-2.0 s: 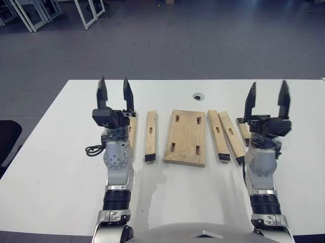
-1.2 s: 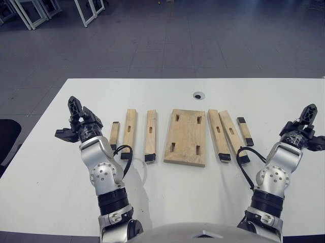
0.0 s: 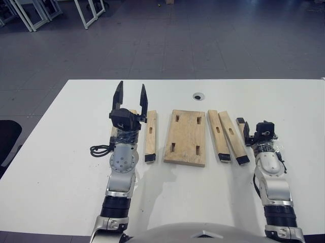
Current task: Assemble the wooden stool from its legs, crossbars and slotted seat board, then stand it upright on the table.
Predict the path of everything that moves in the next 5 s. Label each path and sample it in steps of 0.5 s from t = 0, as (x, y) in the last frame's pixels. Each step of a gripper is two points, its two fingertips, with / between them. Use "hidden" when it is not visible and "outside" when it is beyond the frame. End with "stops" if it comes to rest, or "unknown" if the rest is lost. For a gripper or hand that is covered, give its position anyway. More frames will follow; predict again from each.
short wooden crossbar: (245, 132) (244, 133) (220, 121) (197, 110) (183, 122) (171, 123) (153, 121) (124, 121) (120, 120) (121, 118) (121, 117)
left gripper: (122, 81)/(143, 84) (121, 85)/(142, 87) (148, 96)/(158, 98) (174, 107)/(174, 110) (176, 104)/(169, 110) (165, 104)/(158, 109) (144, 106)/(141, 108) (112, 108)/(116, 107) (101, 92)/(109, 91) (95, 72)/(106, 71) (102, 61)/(114, 59)
right gripper: (246, 121)/(266, 121) (243, 140)/(253, 139) (223, 132)/(232, 129) (203, 125)/(210, 118) (190, 134)/(196, 127) (190, 140)/(197, 130) (192, 143)/(201, 131) (196, 144)/(205, 133) (197, 146)/(206, 134) stops

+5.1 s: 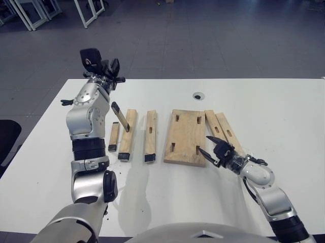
slotted wooden seat board: (186, 138) (186, 138) (186, 138) (186, 138) (186, 138) (186, 138) (186, 138) (186, 138) (186, 138) (186, 138) (182, 149)
short wooden crossbar: (121, 117) (121, 117) (122, 118) (121, 112) (118, 96) (152, 78) (179, 84) (185, 91) (199, 88) (216, 90) (216, 90)
long wooden leg: (128, 135) (128, 135) (129, 135) (130, 129) (132, 113) (178, 90) (207, 100) (212, 111) (222, 109) (238, 106) (239, 103)
left gripper: (105, 60)/(117, 58) (104, 61)/(116, 59) (108, 98)/(124, 98) (114, 127)/(132, 126) (121, 128)/(136, 126) (161, 121)/(168, 120) (175, 134)/(184, 136) (175, 140)/(184, 146) (160, 110)/(167, 113) (161, 127)/(172, 139) (164, 140)/(168, 152)
right gripper: (198, 147)/(206, 136) (198, 147)/(207, 136) (198, 149)/(207, 138) (198, 146)/(208, 136) (198, 134)/(211, 127) (194, 124)/(202, 121) (190, 121)/(196, 120) (190, 124)/(196, 123) (201, 119)/(207, 119) (216, 116)/(222, 116) (216, 116)/(223, 114)

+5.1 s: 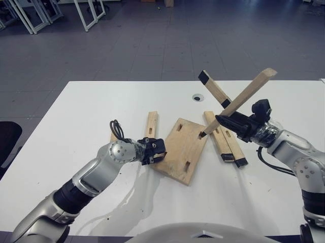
slotted wooden seat board: (181, 151) (178, 161) (178, 161) (177, 159) (178, 155) (180, 155) (182, 155) (182, 156) (181, 153) stops
short wooden crossbar: (215, 90) (207, 109) (204, 112) (199, 114) (198, 112) (201, 111) (205, 112) (206, 114) (205, 111) (203, 110) (194, 107)
long wooden leg: (239, 103) (229, 121) (226, 123) (221, 124) (219, 122) (222, 121) (225, 123) (226, 125) (226, 124) (225, 121) (217, 113)
left gripper: (164, 142)/(167, 153) (154, 146)/(159, 157) (154, 146)/(159, 156) (154, 145)/(159, 155) (156, 142)/(161, 153) (157, 140)/(163, 151) (158, 139)/(165, 151) (158, 140)/(164, 151) (153, 134)/(163, 148) (148, 132)/(158, 146) (150, 136)/(159, 150)
right gripper: (215, 116)/(223, 114) (210, 133)/(218, 128) (207, 135)/(216, 130) (203, 137)/(212, 130) (202, 134)/(211, 128) (225, 112)/(238, 105) (259, 76)/(281, 69) (226, 69)/(245, 62) (254, 70)/(273, 70) (235, 116)/(251, 111) (208, 143)/(221, 133)

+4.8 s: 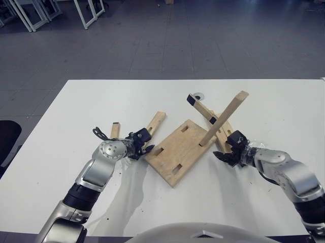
slotted wooden seat board: (181, 152) (187, 152) stops
short wooden crossbar: (202, 109) (183, 104) stops
long wooden leg: (224, 119) (206, 102) stops
long wooden leg: (147, 135) (153, 143) stops
long wooden leg: (221, 136) (221, 136) (221, 136) (220, 136) (218, 134) (216, 133) stops
long wooden leg: (233, 140) (233, 140) (233, 140) (233, 140) (230, 124) (223, 83) (216, 43) (180, 75) (171, 92) (154, 93) (137, 92)
left gripper: (145, 132)/(154, 145) (157, 142)/(167, 158) (154, 142)/(163, 158) (152, 142)/(161, 158) (156, 135)/(165, 148) (167, 117)/(174, 126) (178, 98)/(183, 104) (183, 95)/(194, 98) (191, 98)/(194, 103) (173, 96)/(177, 102) (154, 94)/(160, 101)
right gripper: (213, 152)/(226, 142) (200, 130)/(214, 119) (230, 137)/(248, 127) (236, 159)/(250, 150) (233, 147)/(245, 142) (228, 118)/(240, 112) (223, 88)/(235, 82) (204, 123)/(212, 113) (200, 142)/(206, 130) (201, 150)/(208, 137) (204, 157)/(211, 143)

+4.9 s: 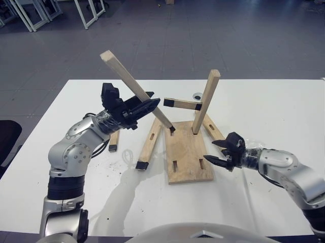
slotted wooden seat board: (187, 152) (190, 153) (198, 156) (202, 156) (203, 155) (201, 157) (201, 157) (200, 163) (203, 165) (203, 158) (202, 149)
short wooden crossbar: (183, 104) (183, 104) (187, 108) (190, 109) (192, 108) (187, 111) (187, 111) (191, 115) (195, 117) (194, 112) (191, 106)
long wooden leg: (206, 102) (206, 102) (208, 103) (212, 104) (213, 103) (208, 104) (208, 104) (213, 109) (219, 111) (216, 105) (211, 98)
long wooden leg: (214, 132) (214, 132) (214, 132) (215, 132) (216, 133) (216, 133) (216, 133) (217, 133) (218, 133) (219, 132) (221, 131)
long wooden leg: (137, 91) (138, 100) (152, 109) (160, 114) (163, 116) (162, 114) (164, 113) (167, 116) (173, 117) (172, 113) (170, 108)
left gripper: (154, 93)/(160, 99) (152, 101)/(159, 108) (164, 109)/(170, 116) (172, 114)/(177, 123) (175, 116)/(179, 126) (170, 115)/(176, 124) (170, 114)/(177, 123) (172, 118)/(179, 127) (177, 119)/(184, 129) (176, 117)/(182, 126) (172, 115)/(179, 123)
right gripper: (203, 156)/(212, 142) (207, 163)/(208, 144) (217, 165)/(214, 147) (222, 166)/(217, 148) (221, 166)/(217, 148) (220, 166)/(215, 148) (219, 166)/(214, 148) (217, 153)/(217, 134) (187, 109)/(195, 87) (193, 106)/(203, 86) (209, 115)/(221, 99)

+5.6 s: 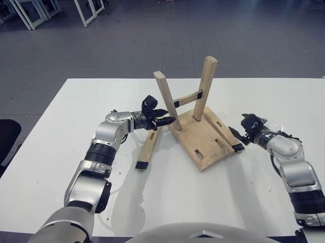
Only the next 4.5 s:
slotted wooden seat board: (201, 139) (195, 142) (190, 146) stops
short wooden crossbar: hidden hidden hidden (114, 137) (114, 137) (114, 137) (111, 98) (192, 91) (190, 99) (191, 97)
long wooden leg: (205, 89) (207, 93) (209, 98) stops
left gripper: (168, 112)/(175, 119) (171, 83)/(180, 88) (174, 54)/(185, 57) (140, 36)/(155, 40) (117, 64)/(133, 67) (109, 120)/(121, 122) (106, 109)/(114, 109) (172, 101)/(181, 110) (172, 105)/(180, 115) (170, 103)/(179, 114)
right gripper: (229, 127)/(242, 115) (220, 140)/(229, 126) (211, 153)/(217, 137) (213, 133)/(225, 120) (216, 122)/(231, 111) (216, 121)/(232, 110) (201, 129)/(215, 124) (189, 92)/(197, 94) (192, 82)/(200, 85) (196, 82)/(203, 85)

